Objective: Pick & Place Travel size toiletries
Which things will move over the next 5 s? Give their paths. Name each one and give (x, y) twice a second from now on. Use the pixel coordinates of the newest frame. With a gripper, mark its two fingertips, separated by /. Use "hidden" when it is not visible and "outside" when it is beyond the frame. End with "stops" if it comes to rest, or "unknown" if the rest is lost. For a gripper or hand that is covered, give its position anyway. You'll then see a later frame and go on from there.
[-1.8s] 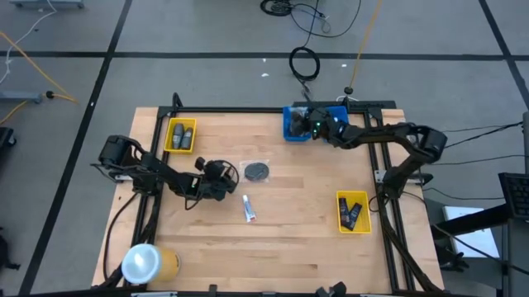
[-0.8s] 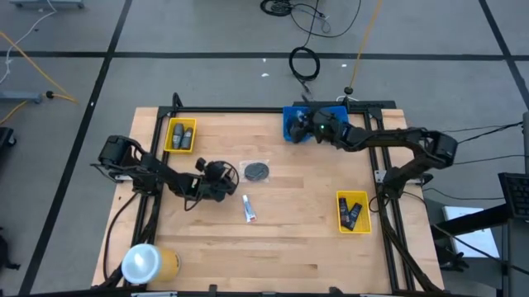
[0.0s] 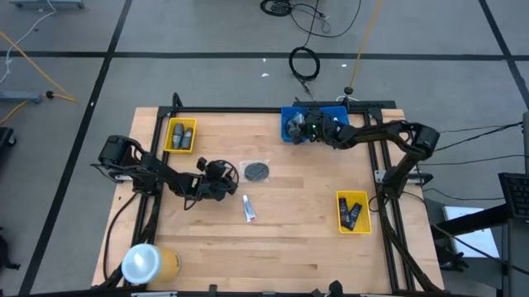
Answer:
small toothpaste tube: (249, 210) (249, 210) (249, 210) (249, 210) (254, 228) (254, 227) (254, 226) (262, 209) (272, 200) (276, 198) (278, 199)
robot's left gripper: (227, 162)/(234, 167) (228, 163)/(234, 168) (230, 164)/(236, 170) (242, 172)/(245, 179) (246, 197)/(242, 213) (247, 209)/(244, 224) (256, 220)/(253, 230) (262, 210)/(262, 213) (272, 201)/(272, 204) (276, 196)/(275, 200) (273, 184)/(269, 195)
robot's right gripper: (299, 124)/(300, 124) (296, 117)/(296, 117) (281, 134)/(281, 134) (268, 168)/(269, 165) (265, 185)/(266, 172) (266, 187)/(266, 173) (277, 205)/(277, 192) (281, 216)/(279, 202) (280, 209)/(276, 198) (276, 200)/(275, 196) (279, 199)/(279, 198)

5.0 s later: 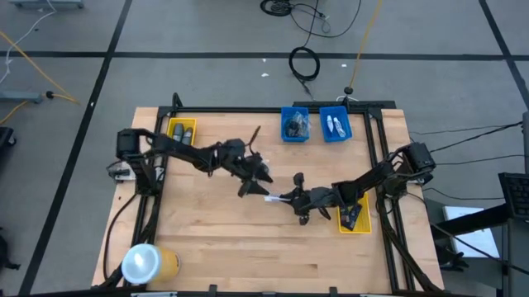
small toothpaste tube: (278, 199) (310, 155) (335, 122) (328, 125) (326, 126) (326, 127) (326, 128) (326, 128) (326, 128) (326, 128) hidden
dark round pad in clear wrapper: (255, 172) (255, 172) (255, 172) (255, 172) (255, 172) (255, 172) (255, 172) (255, 172) (268, 181) (274, 186) (284, 152)
robot's left gripper: (273, 184)/(269, 195) (259, 179)/(262, 196) (249, 172)/(256, 186) (249, 174)/(255, 188) (250, 171)/(256, 184) (248, 166)/(253, 179) (236, 160)/(238, 166) (247, 163)/(247, 164) (262, 177)/(262, 177) (266, 181)/(266, 182) (247, 158)/(247, 160)
robot's right gripper: (279, 199)/(279, 198) (317, 143)/(318, 142) (338, 120)/(339, 120) (332, 122)/(337, 121) (321, 120)/(327, 115) (296, 170)/(297, 162) (287, 181)/(287, 174) (283, 183)/(284, 173) (281, 188)/(279, 175) (279, 186)/(277, 179) (286, 158)/(287, 156)

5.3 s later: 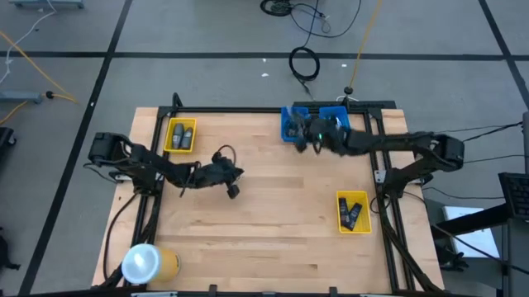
robot's left gripper: (244, 169)/(244, 170) (243, 176)/(243, 177) (243, 181)/(243, 182) (243, 178)/(243, 178) (250, 169)/(250, 170) (228, 154)/(228, 154) (218, 162)/(218, 162) (208, 164)/(208, 164) (209, 173)/(209, 173) (204, 164)/(204, 166) (204, 164)/(204, 166)
robot's right gripper: (301, 126)/(302, 125) (297, 124)/(299, 124) (298, 120)/(306, 117) (298, 127)/(299, 126) (301, 123)/(301, 123) (316, 151)/(316, 151) (318, 154)/(318, 154) (318, 155)/(318, 155) (319, 156)/(319, 156) (319, 156)/(319, 156) (324, 167)/(324, 167)

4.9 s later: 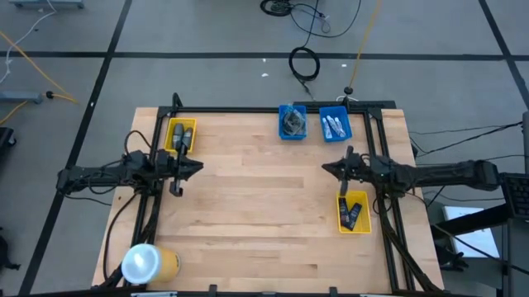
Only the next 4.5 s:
robot's right gripper: (323, 165)/(323, 164) (329, 171)/(329, 170) (332, 184)/(332, 184) stops

